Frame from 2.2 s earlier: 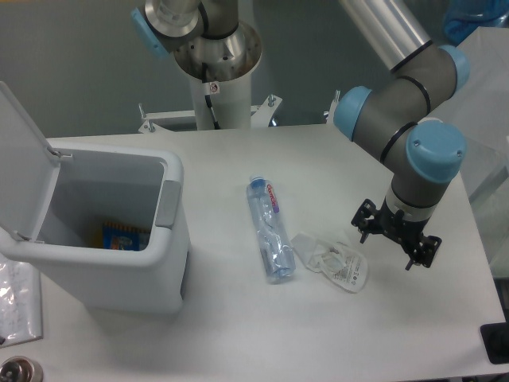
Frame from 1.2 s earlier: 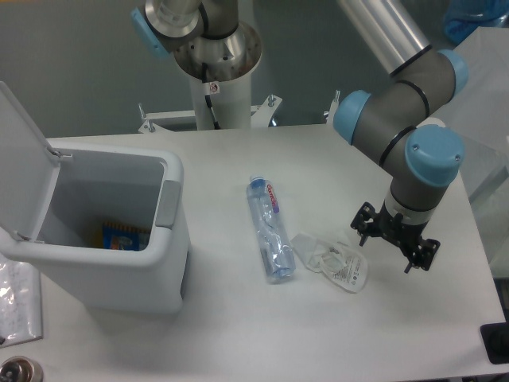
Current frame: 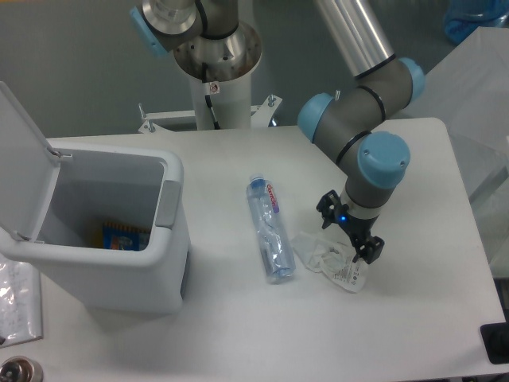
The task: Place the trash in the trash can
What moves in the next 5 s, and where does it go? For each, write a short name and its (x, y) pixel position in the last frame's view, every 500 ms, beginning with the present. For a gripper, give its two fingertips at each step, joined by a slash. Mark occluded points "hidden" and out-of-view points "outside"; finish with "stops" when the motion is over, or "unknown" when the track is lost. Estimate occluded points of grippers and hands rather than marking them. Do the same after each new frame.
crumpled white plastic wrapper: (332, 261) (329, 266) (323, 275) (342, 283) (352, 286) (346, 308) (285, 289) (183, 219) (159, 227) (134, 235) (120, 238)
gripper: (357, 257)/(329, 226) (346, 268)/(318, 236) (331, 254)/(331, 254) (347, 255)/(347, 255) (356, 258)/(356, 258) (347, 277)/(347, 277) (287, 255)/(287, 255) (199, 193)/(199, 193) (130, 184)/(127, 181) (153, 198)/(109, 157) (209, 208)/(161, 171)

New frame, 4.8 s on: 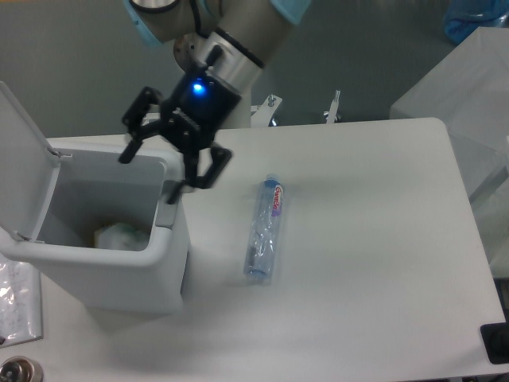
clear plastic water bottle: (265, 231) (265, 231) (265, 231) (265, 231) (265, 231) (265, 231) (265, 231) (265, 233) (271, 246) (282, 267) (268, 265)
gripper: (168, 201)/(123, 161) (262, 227)/(212, 194) (303, 258)/(257, 234) (283, 266)/(242, 245) (273, 265)/(234, 245) (277, 265)/(240, 248) (275, 270)/(237, 253) (266, 271)/(246, 262) (273, 282)/(251, 273) (279, 312)/(252, 301) (262, 311)/(229, 294)

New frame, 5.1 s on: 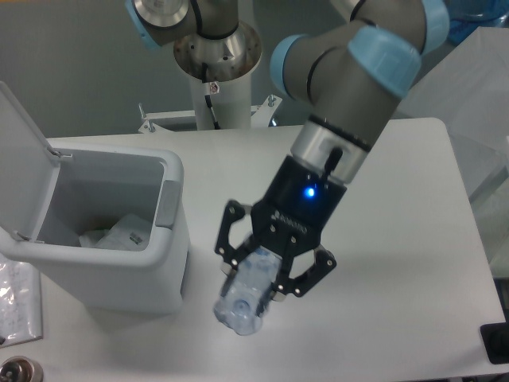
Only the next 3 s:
clear plastic water bottle: (266, 265) (201, 242) (137, 220) (73, 197) (87, 213) (101, 228) (109, 236)
gripper: (258, 310)/(224, 291) (178, 247)/(143, 214) (84, 206)/(52, 162) (66, 206)/(40, 163) (88, 212)/(52, 152) (208, 242)/(158, 199) (359, 289)/(303, 264)

